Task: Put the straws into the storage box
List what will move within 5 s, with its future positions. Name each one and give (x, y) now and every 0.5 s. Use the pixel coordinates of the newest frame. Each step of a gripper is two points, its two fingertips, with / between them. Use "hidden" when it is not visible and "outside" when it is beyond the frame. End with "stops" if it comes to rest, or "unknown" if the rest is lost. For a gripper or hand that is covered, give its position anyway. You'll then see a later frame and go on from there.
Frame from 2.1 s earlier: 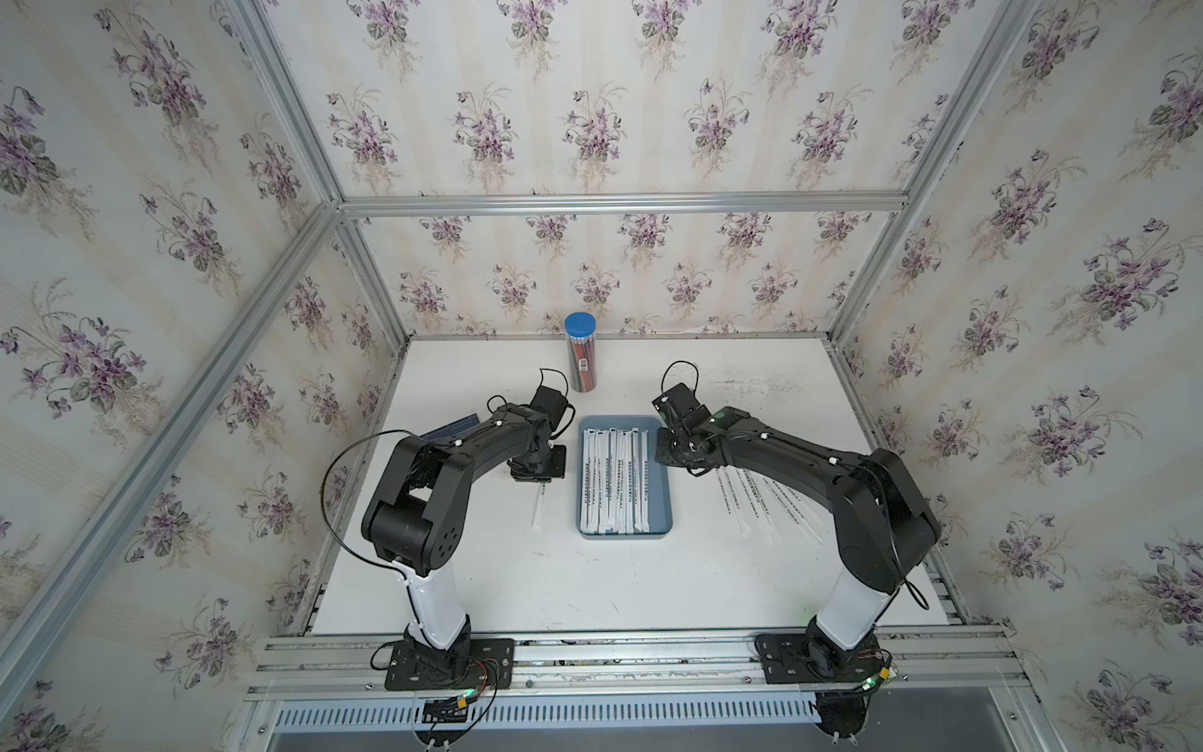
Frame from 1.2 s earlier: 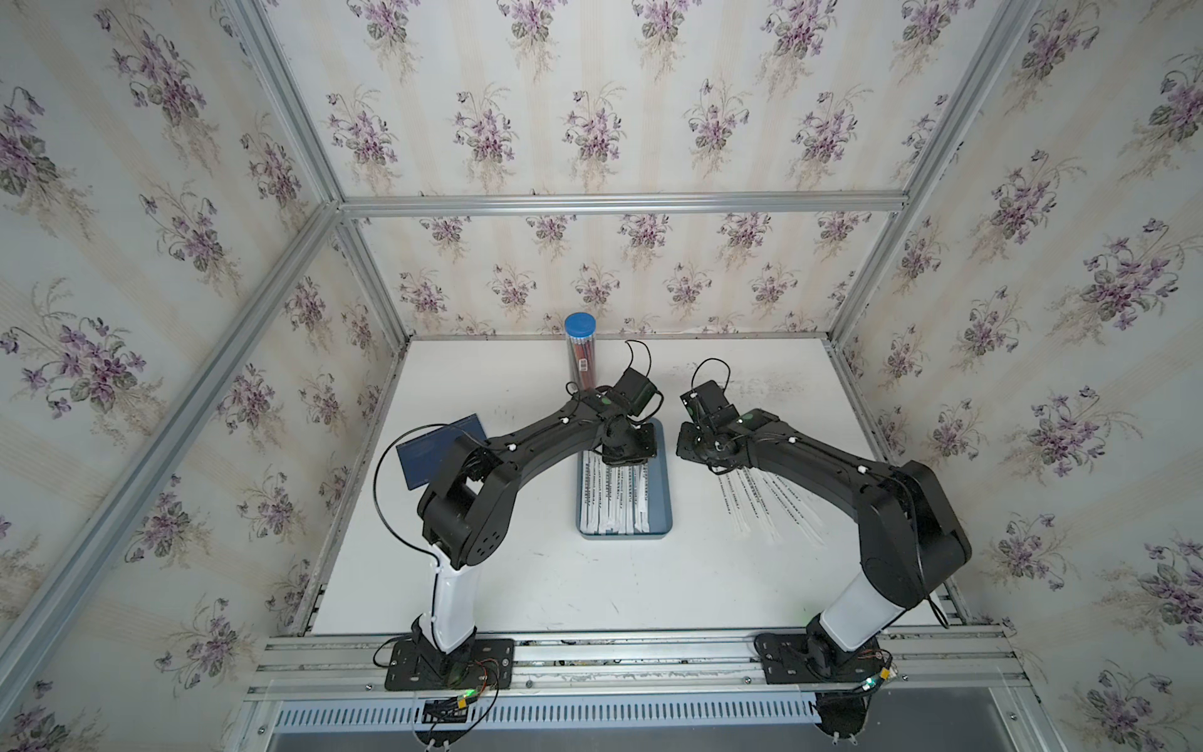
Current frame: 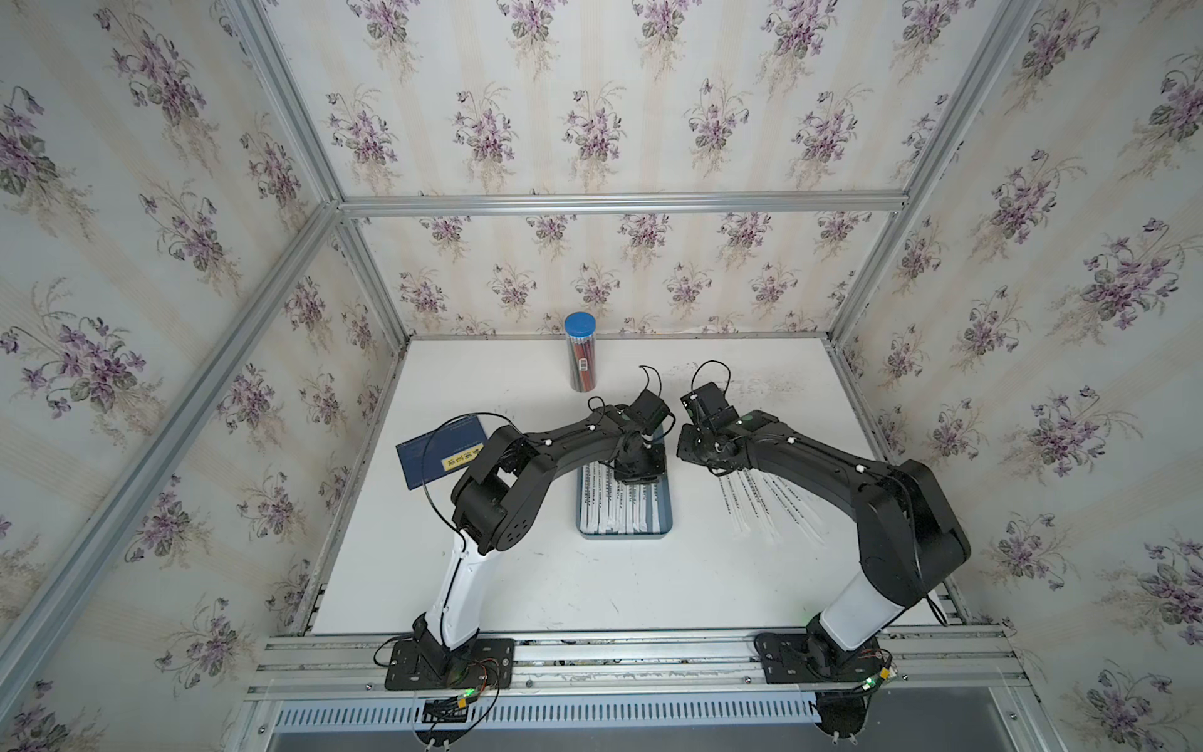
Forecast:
white paper-wrapped straw: (726, 491) (726, 491) (726, 491) (726, 491) (726, 491) (717, 486) (696, 475) (669, 473) (651, 478) stops
robot's left gripper: (650, 480)/(657, 479) (626, 453)/(641, 453) (511, 454)/(548, 452) (506, 466)/(543, 461) (513, 471)/(549, 464) stops
robot's right gripper: (686, 449)/(697, 452) (680, 450)/(691, 453) (674, 441)/(687, 444) (720, 464)/(730, 466) (716, 475)/(724, 477) (718, 479)/(722, 480) (708, 469)/(711, 469) (645, 451)/(648, 451) (645, 472)/(648, 472) (645, 475)/(648, 475) (642, 463)/(651, 463)

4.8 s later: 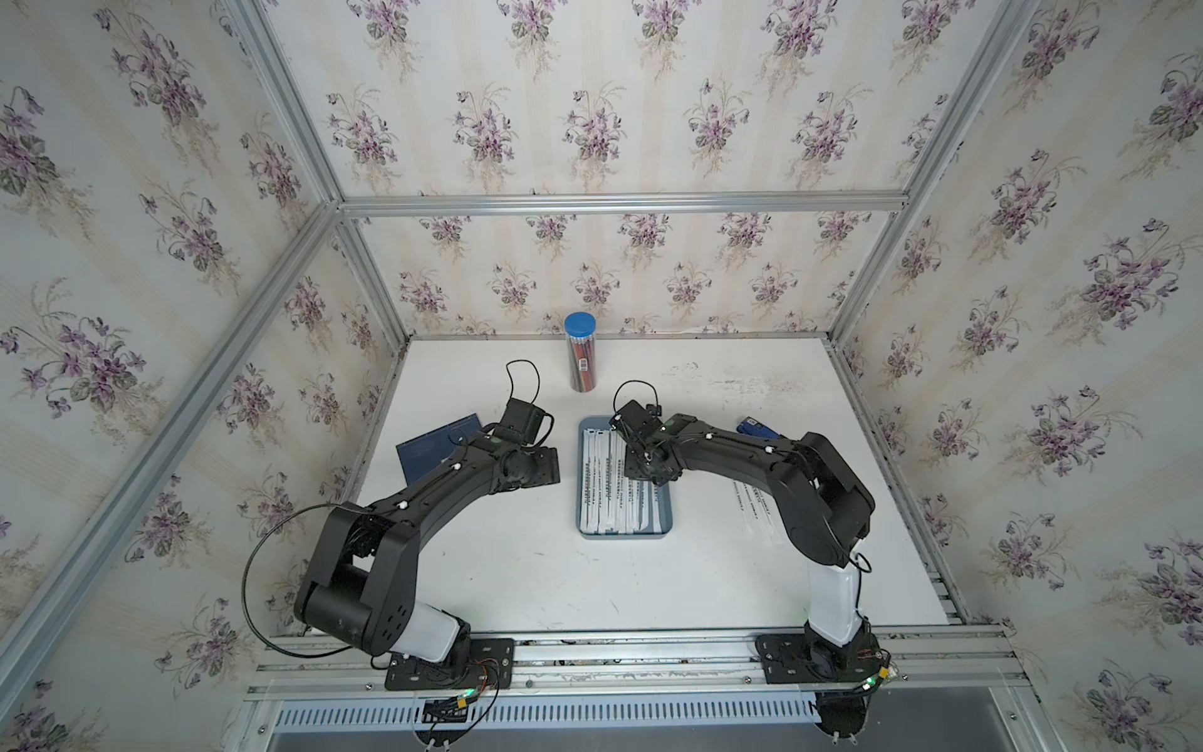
white paper-wrapped straw: (737, 491) (737, 491) (737, 491) (737, 491) (729, 489) (674, 475) (621, 471) (592, 478) stops
robot's left gripper: (519, 477)/(555, 471) (516, 471)/(551, 466) (513, 471)/(550, 466) (512, 472)/(549, 467) (513, 472)/(549, 467) (513, 473)/(550, 468) (510, 477)/(547, 472) (507, 479)/(544, 474) (509, 476)/(545, 470) (486, 465)/(534, 458) (495, 469)/(541, 460)
robot's right gripper: (642, 469)/(648, 469) (666, 456)/(674, 457) (729, 480)/(740, 481) (732, 484)/(741, 486) (725, 483)/(729, 484) (684, 462)/(687, 462) (608, 457)/(611, 457) (586, 473)/(589, 473) (589, 465)/(597, 466) (725, 468)/(736, 470) (746, 490)/(753, 491)

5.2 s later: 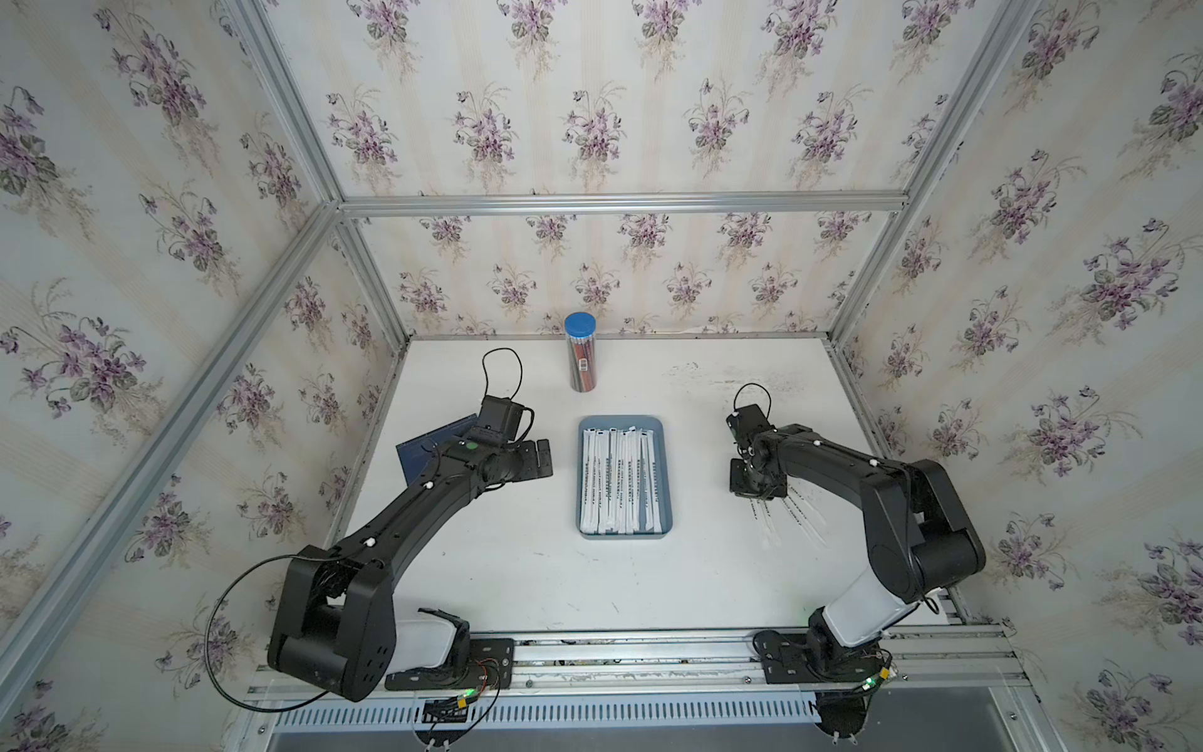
white paper-wrapped straw: (752, 498) (747, 497) (728, 489) (652, 457) (598, 470) (600, 475) stops
white paper-wrapped straw: (759, 496) (788, 496) (795, 491) (795, 491) hidden hidden hidden (795, 491) (792, 487) (790, 487) (750, 502)
white paper-wrapped straw: (786, 498) (800, 497) (803, 491) (803, 491) hidden hidden hidden (803, 491) (799, 487) (796, 487) (763, 506)
white paper-wrapped straw: (793, 496) (807, 495) (808, 489) (808, 489) hidden hidden hidden (808, 489) (803, 486) (798, 483) (755, 493)
robot's left gripper: (503, 468)/(548, 460) (520, 468)/(565, 467) stops
robot's right gripper: (746, 491)/(754, 492) (743, 490)/(748, 491) (730, 480)/(733, 480) (652, 446)/(655, 446) (593, 458)/(596, 459) (596, 473)/(599, 474) (592, 453)/(603, 454) (732, 449)/(747, 453) (773, 467)/(794, 476) (781, 466)/(801, 478) (748, 484)/(766, 495)

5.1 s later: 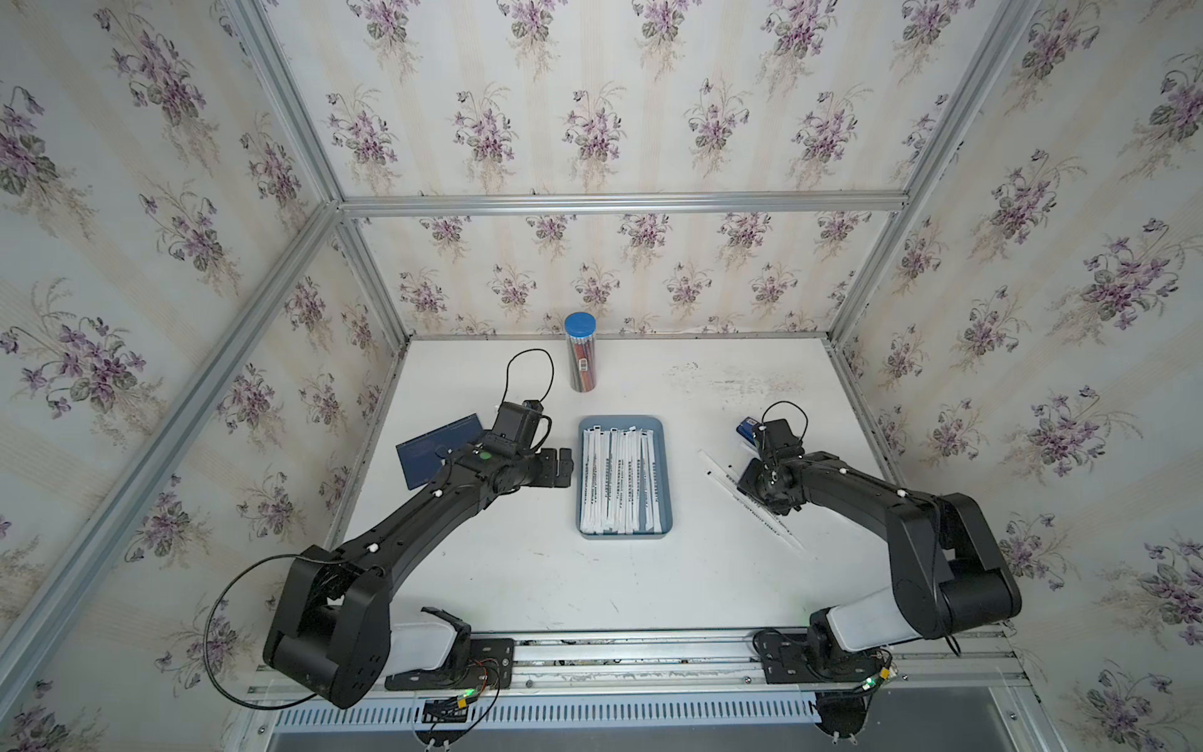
white paper-wrapped straw: (744, 504) (731, 513) (731, 513) (735, 517) (720, 520) (695, 508) (645, 481) (608, 480) stops
robot's right gripper: (743, 488)/(760, 499) (725, 486)/(746, 492) (725, 524)/(745, 527) (720, 519)/(739, 521) (716, 520)/(722, 522) (704, 498)/(708, 499) (637, 468)/(640, 469) (602, 473)/(605, 474) (603, 477)/(610, 477) (636, 464)/(649, 466) (744, 494)/(761, 497)

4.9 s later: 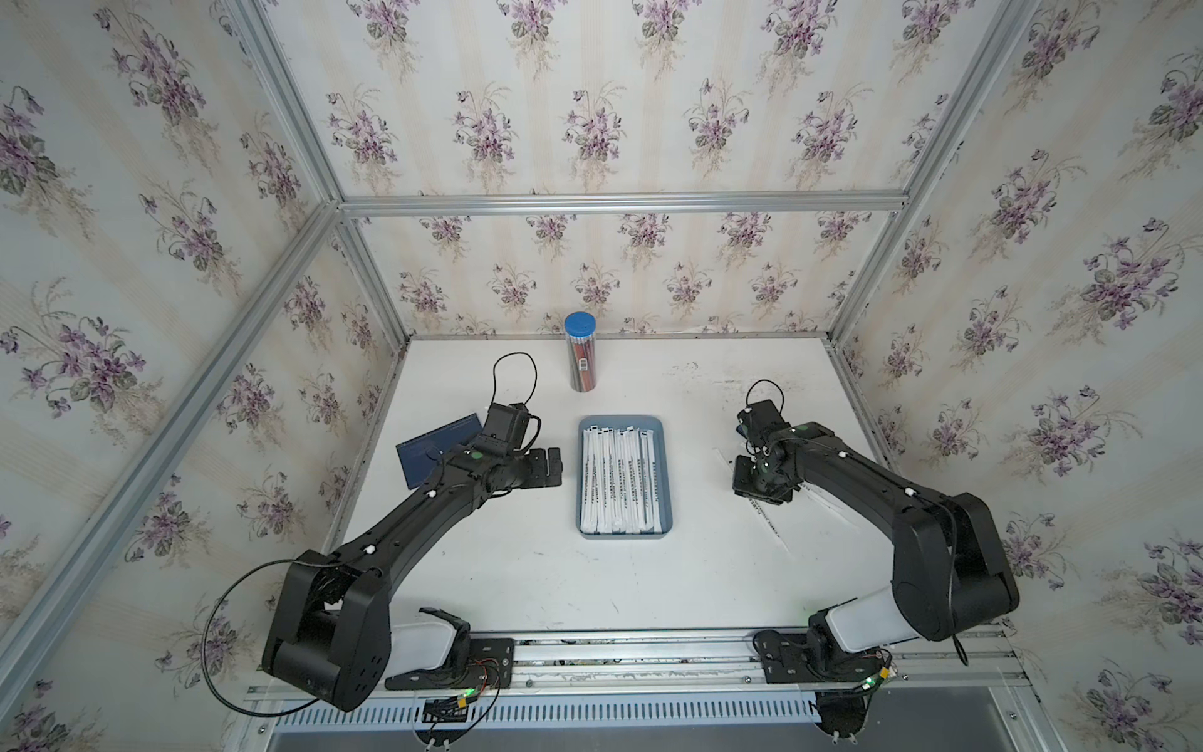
white paper-wrapped straw: (758, 506) (759, 508) (743, 505) (736, 501) (694, 492) (637, 482) (617, 480) stops
robot's right gripper: (738, 491)/(756, 496) (746, 504)/(761, 506) (733, 506)/(743, 508) (728, 498)/(739, 501) (718, 492)/(723, 492) (624, 468)/(628, 469) (611, 482)/(614, 482) (608, 478)/(617, 479) (683, 471)/(697, 473) (757, 500)/(777, 506) (756, 502)/(762, 503)

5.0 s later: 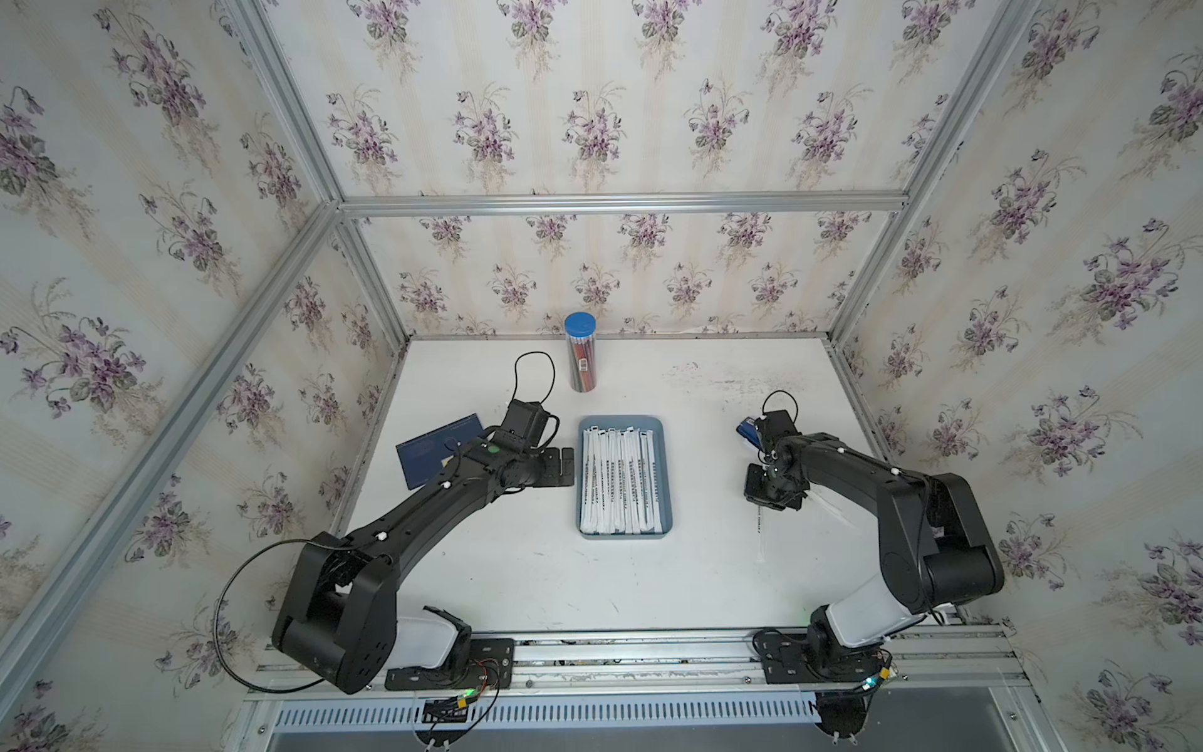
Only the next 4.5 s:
white paper-wrapped straw: (759, 511) (727, 498) (673, 479) (638, 451) (642, 442) (623, 457) (621, 475) stops
robot's right gripper: (756, 502)/(761, 503) (723, 488)/(726, 488) (670, 470)/(671, 470) (634, 460)/(635, 461) (664, 431)/(664, 431) (622, 459)/(622, 460) (620, 472)/(621, 472) (620, 462)/(630, 463) (688, 433)/(703, 433) (670, 426)/(685, 425)

